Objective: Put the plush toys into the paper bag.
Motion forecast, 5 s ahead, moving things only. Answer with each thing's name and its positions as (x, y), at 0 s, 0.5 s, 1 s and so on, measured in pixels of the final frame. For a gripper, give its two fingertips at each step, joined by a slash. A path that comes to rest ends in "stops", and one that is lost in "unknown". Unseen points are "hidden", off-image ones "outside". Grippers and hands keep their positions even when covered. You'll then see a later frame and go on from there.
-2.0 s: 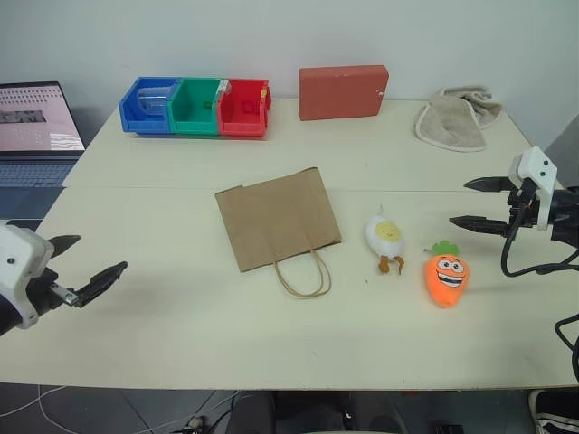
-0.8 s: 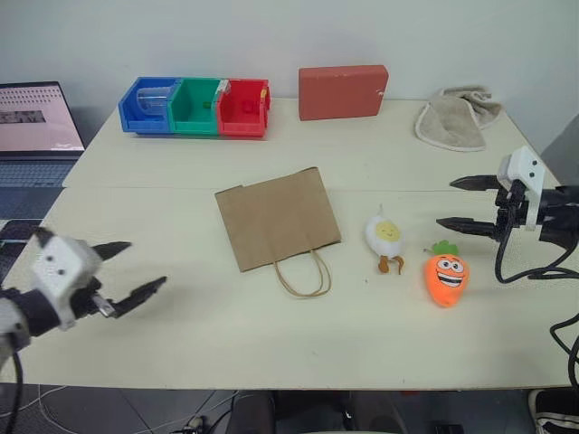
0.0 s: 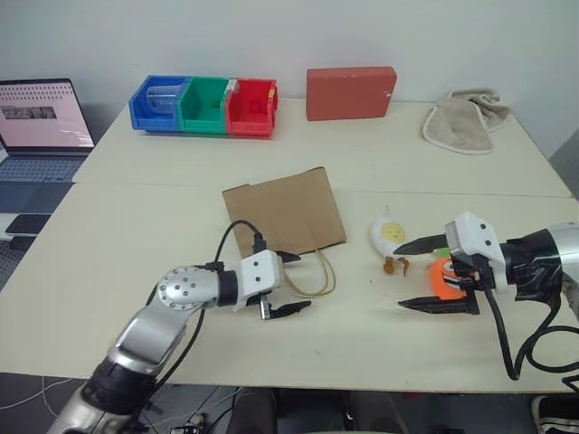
brown paper bag: (280, 220) (280, 220) (283, 214) (285, 209) (286, 205) (282, 197) (274, 189) (281, 197) (281, 198) (285, 203) (277, 193)
left gripper: (301, 259)/(311, 303) (311, 270)/(308, 286) (312, 249)/(310, 260) (312, 228)/(312, 234) (307, 205)/(307, 209) (298, 158)/(298, 161) (274, 101)/(275, 106) (296, 152)/(297, 157) (305, 166)/(305, 171) (312, 172)/(312, 175) (295, 121)/(296, 126)
right gripper: (393, 252)/(397, 303) (387, 264)/(391, 317) (350, 255)/(352, 286) (313, 246)/(313, 254) (304, 235)/(303, 238) (303, 231)/(301, 235) (304, 231)/(302, 234) (306, 229)/(305, 233) (300, 224)/(299, 228) (299, 222)/(298, 225) (297, 226)/(295, 230)

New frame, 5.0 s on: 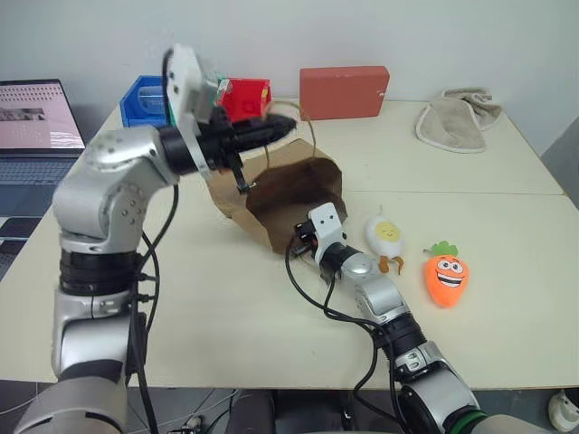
brown paper bag: (277, 193) (276, 193) (278, 196) (279, 198) (280, 202) (281, 203) (278, 201) (278, 202) (279, 203) (282, 204) (284, 206)
white and yellow egg plush toy: (386, 241) (386, 241) (386, 241) (386, 241) (386, 241) (383, 238) (346, 235) (304, 219) (286, 221) stops
left gripper: (295, 121)/(296, 126) (288, 119)/(289, 123) (295, 163)/(295, 168) (296, 188)/(296, 192) (295, 187)/(295, 192) (293, 186)/(293, 191) (291, 175)/(291, 180) (296, 176)/(296, 180) (298, 177)/(298, 182) (302, 182)/(302, 186) (303, 187)/(303, 192)
right gripper: (297, 226)/(295, 230) (298, 226)/(296, 229) (300, 225)/(298, 228) (347, 210)/(332, 230) (387, 229)/(376, 258) (391, 238)/(387, 252) (363, 235)/(364, 245) (317, 218)/(315, 227) (299, 203)/(296, 220) (336, 213)/(332, 241) (402, 241)/(397, 263)

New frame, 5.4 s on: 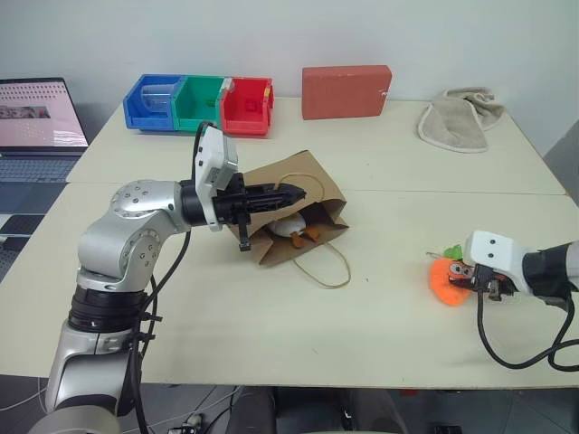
brown paper bag: (286, 207) (284, 206) (282, 206) (276, 205) (270, 206) (268, 206) (264, 207) (265, 207) (266, 208) (301, 210) (319, 203)
white and yellow egg plush toy: (289, 225) (286, 224) (283, 224) (277, 221) (272, 223) (272, 223) (269, 223) (270, 223) (271, 224) (304, 225) (322, 214)
orange carrot plush toy: (451, 277) (397, 252) (330, 222) (296, 204) (298, 211) (301, 210) (298, 210) (298, 211) (299, 211) (323, 208) (343, 201)
left gripper: (305, 192)/(305, 196) (302, 186)/(302, 190) (298, 178)/(298, 183) (295, 165)/(295, 169) (293, 157)/(293, 161) (292, 156)/(292, 161) (292, 159)/(292, 163) (292, 159)/(292, 164) (291, 158)/(291, 163) (293, 124)/(294, 129) (301, 108)/(301, 113)
right gripper: (454, 262)/(449, 281) (399, 243)/(398, 253) (333, 215)/(332, 223) (296, 197)/(295, 210) (299, 190)/(294, 216) (302, 188)/(296, 236) (338, 216)/(326, 254) (338, 236)/(329, 255) (333, 242)/(330, 248) (377, 211)/(376, 216) (390, 186)/(389, 191)

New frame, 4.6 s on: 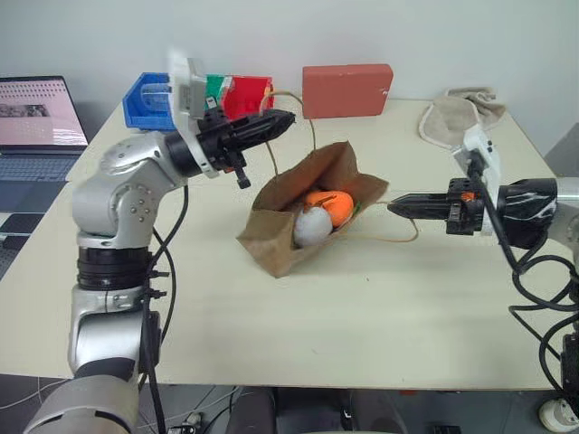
brown paper bag: (309, 211) (321, 201) (314, 199) (312, 198) (313, 198) (313, 198) (315, 199) (321, 202) (340, 212) (365, 224) (373, 235)
white and yellow egg plush toy: (312, 225) (324, 211) (314, 205) (310, 203) (310, 203) (310, 203) (310, 203) hidden hidden hidden hidden
orange carrot plush toy: (329, 207) (346, 200) (334, 194) (328, 192) (328, 192) (328, 192) (328, 192) hidden hidden hidden hidden
left gripper: (294, 115)/(295, 120) (302, 107)/(303, 111) (265, 112)/(284, 136) (243, 138)/(267, 168) (247, 186)/(266, 212) (261, 192)/(281, 221) (275, 192)/(300, 217) (290, 197)/(303, 209) (304, 203)/(312, 210) (324, 211)/(330, 217) (322, 217)/(330, 234)
right gripper: (388, 203)/(387, 208) (390, 182)/(389, 186) (398, 142)/(384, 156) (404, 133)/(388, 161) (379, 175)/(375, 225) (379, 188)/(375, 237) (373, 195)/(369, 246) (376, 196)/(369, 248) (410, 198)/(398, 248) (452, 205)/(433, 254) (467, 209)/(444, 258)

